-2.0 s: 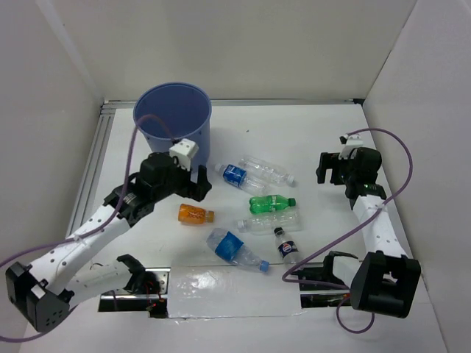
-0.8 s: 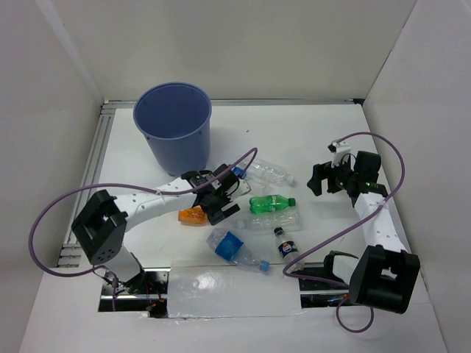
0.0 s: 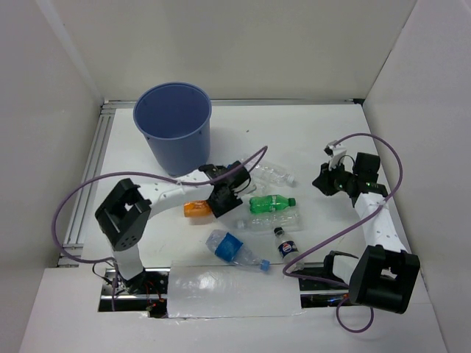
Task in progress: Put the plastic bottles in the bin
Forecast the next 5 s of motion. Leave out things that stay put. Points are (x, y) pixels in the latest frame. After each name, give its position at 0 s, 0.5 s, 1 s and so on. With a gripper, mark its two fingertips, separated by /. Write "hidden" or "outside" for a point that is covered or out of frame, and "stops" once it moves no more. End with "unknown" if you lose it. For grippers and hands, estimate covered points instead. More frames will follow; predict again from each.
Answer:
orange bottle: (201, 208) (215, 114) hidden hidden (183, 135) (183, 135) (183, 135) (183, 135) (185, 135) (185, 135) hidden
clear unlabelled bottle: (269, 222) (269, 222) (269, 222) (269, 222) (268, 223) (241, 157) (182, 98) (170, 121) (170, 134) (170, 137) hidden
blue-label bottle with blue cap: (235, 249) (235, 249) (235, 249) (235, 249) (235, 249) (235, 249) (235, 249) (235, 249) (235, 249) (240, 249) (216, 150)
robot's left gripper: (209, 199)/(217, 213) (216, 103)/(234, 115) (158, 98)/(186, 100) (184, 126)/(213, 127) (186, 236)/(206, 221) (205, 240)/(226, 227) (207, 218)/(230, 225) (215, 219)/(231, 239) (241, 236)/(241, 263) (250, 246)/(250, 248) (237, 158)/(238, 159)
robot's right gripper: (313, 183)/(314, 182) (298, 199)/(308, 184) (285, 210)/(291, 188) (277, 226)/(274, 203) (275, 228)/(272, 214) (253, 166)/(254, 148) (189, 106)/(192, 89) (178, 109)/(185, 83) (290, 100)/(301, 90) (300, 169)/(310, 158) (299, 179)/(311, 165)

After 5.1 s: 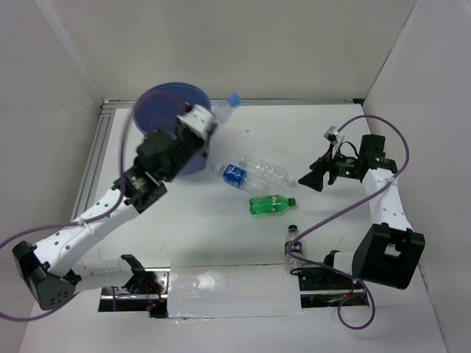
blue-label bottle with blue cap: (210, 125) (180, 125) stops
green bottle: (272, 204) (272, 204) (269, 200) (265, 195) (213, 118) (163, 117) stops
Pepsi bottle with black cap: (294, 249) (294, 249) (294, 249) (294, 249) (294, 249) (294, 249) (294, 249) (294, 249) (291, 258) (292, 260) (296, 252)
robot's left gripper: (216, 123)/(217, 124) (165, 95)/(191, 96) (171, 104)/(200, 111) (190, 199)/(211, 203) (201, 221)/(219, 218) (208, 220)/(226, 216) (235, 210)/(247, 212) (281, 236)/(300, 246) (292, 247)/(298, 250) (268, 249)/(284, 259) (260, 228)/(280, 240)
robot's right gripper: (298, 180)/(309, 167) (277, 201)/(282, 180) (275, 209)/(278, 188) (275, 209)/(273, 192) (214, 119)/(217, 98) (184, 118)/(190, 90) (263, 125)/(277, 108) (296, 153)/(314, 147) (297, 157)/(315, 152) (299, 157)/(316, 153) (299, 160)/(316, 156)

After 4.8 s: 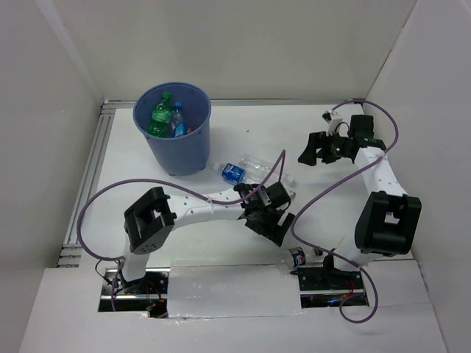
Pepsi bottle with black cap: (298, 257) (291, 242) (295, 232) (282, 213) (199, 133) (169, 120) (168, 128) stops
clear unlabelled bottle: (267, 171) (267, 171) (267, 171) (267, 171) (267, 171) (267, 171) (261, 164) (263, 148) (210, 119) (177, 106) (193, 118)
robot's left gripper: (261, 234)/(280, 245) (271, 226)/(287, 241) (273, 228)/(284, 245) (258, 218)/(270, 235) (168, 123)/(190, 120) (154, 118)/(179, 111) (207, 161)/(232, 160) (225, 200)/(244, 188) (231, 206)/(248, 192) (230, 207)/(248, 194) (235, 205)/(238, 204)
robot's right gripper: (299, 159)/(316, 155) (301, 160)/(318, 156) (311, 159)/(328, 156) (310, 162)/(325, 159) (297, 168)/(311, 161) (274, 165)/(288, 153) (264, 173)/(275, 160) (272, 165)/(279, 156) (220, 94)/(227, 77) (186, 117)/(193, 90) (252, 105)/(258, 97)

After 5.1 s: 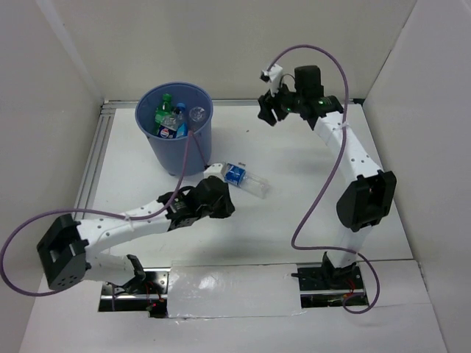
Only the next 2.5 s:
blue-label bottle with white cap: (244, 179) (241, 179) (240, 152) (233, 90) (193, 94) (171, 119)
robot's left gripper: (230, 207)/(234, 207) (187, 211)/(211, 212) (173, 219)/(197, 217) (171, 218)/(194, 216) (173, 216)/(196, 214) (185, 206)/(209, 208)
robot's right gripper: (256, 117)/(267, 104) (240, 184)/(248, 166) (249, 187)/(251, 181) (241, 112)/(247, 99) (177, 116)/(185, 96) (252, 76)/(275, 65)

